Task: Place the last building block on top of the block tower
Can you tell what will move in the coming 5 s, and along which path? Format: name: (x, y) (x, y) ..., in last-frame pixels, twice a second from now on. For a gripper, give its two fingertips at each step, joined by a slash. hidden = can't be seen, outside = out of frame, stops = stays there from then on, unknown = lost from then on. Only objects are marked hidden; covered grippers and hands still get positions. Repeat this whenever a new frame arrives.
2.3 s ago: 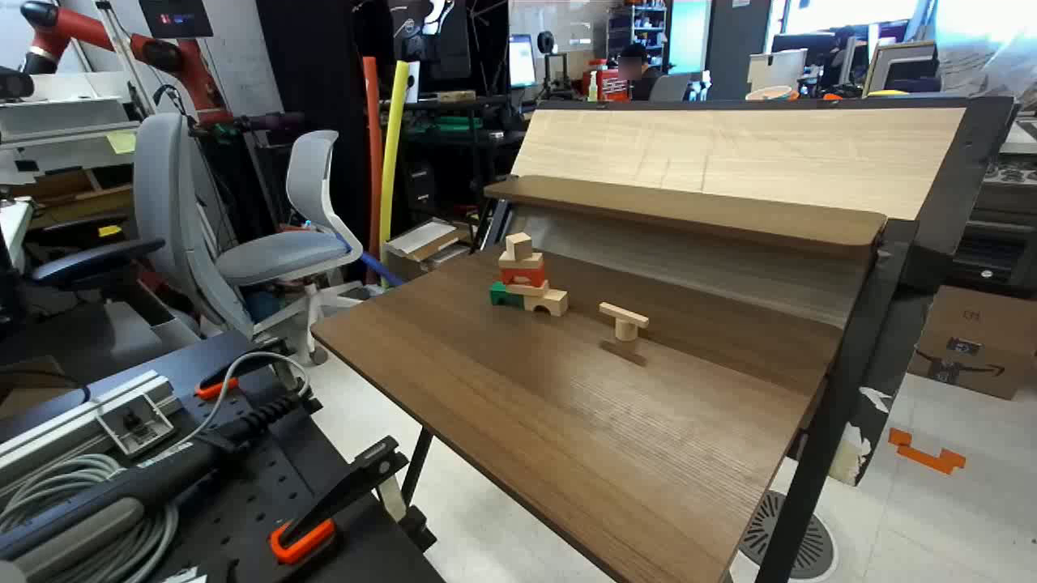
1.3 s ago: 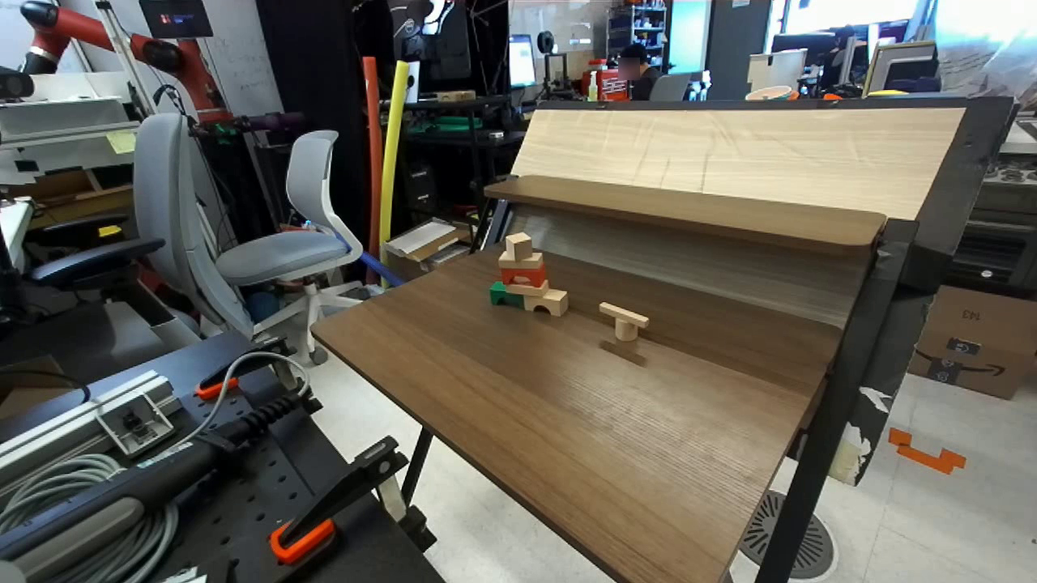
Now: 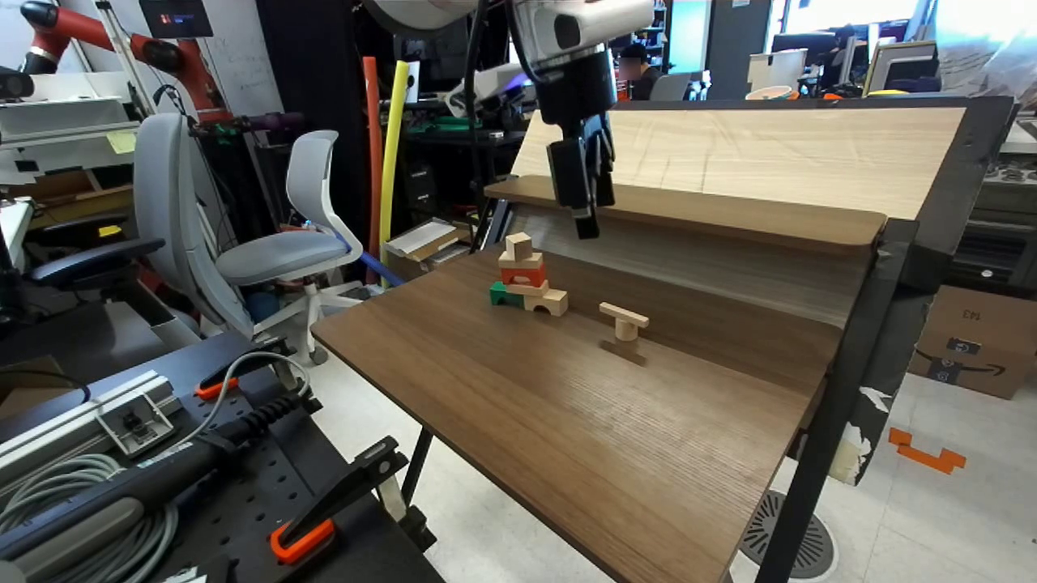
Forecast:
T-shaped wooden block: (625, 321) (625, 321) (625, 321) (627, 320) (633, 317) (638, 314) (640, 293) (631, 242) (600, 218) (559, 212) (518, 206)
gripper: (590, 235)/(604, 206) (611, 282)/(644, 252) (594, 305)/(638, 284) (605, 319)/(648, 298) (613, 331)/(653, 309) (630, 332)/(647, 322) (633, 312)/(645, 304) (634, 265)/(643, 255) (579, 206)/(585, 197) (523, 199)/(530, 191) (504, 219)/(512, 211)

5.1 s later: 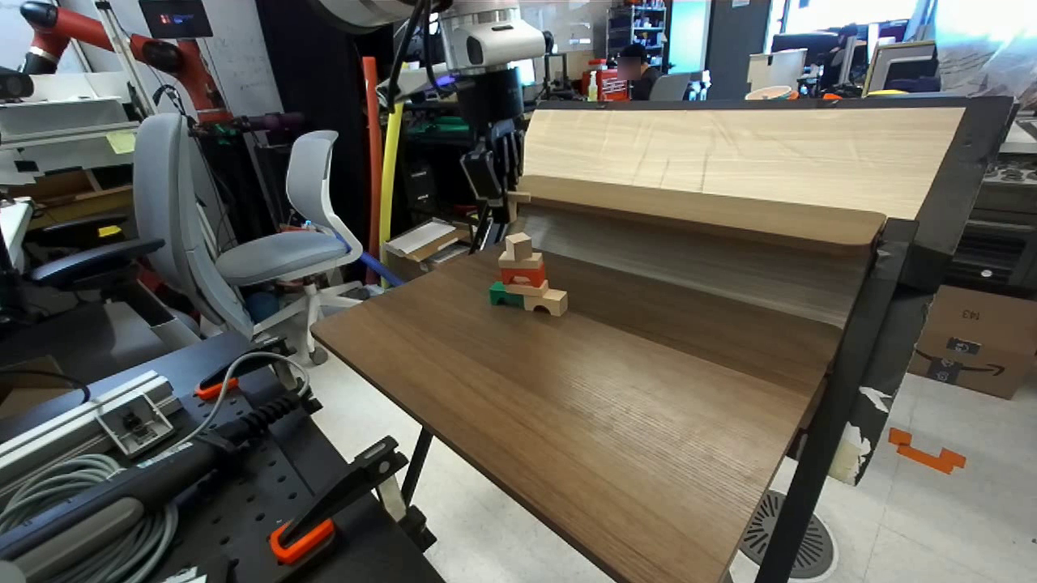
T-shaped wooden block: (507, 204) (511, 209) (516, 216) stops
gripper: (503, 222)/(511, 213) (507, 228)/(515, 219) (514, 234)/(521, 224) (518, 235)/(524, 226) (518, 232)/(524, 223) (520, 235)/(526, 226) (519, 235)/(525, 226) (520, 236)/(526, 227) (519, 236)/(526, 225) (515, 239)/(531, 215) (518, 233)/(534, 207)

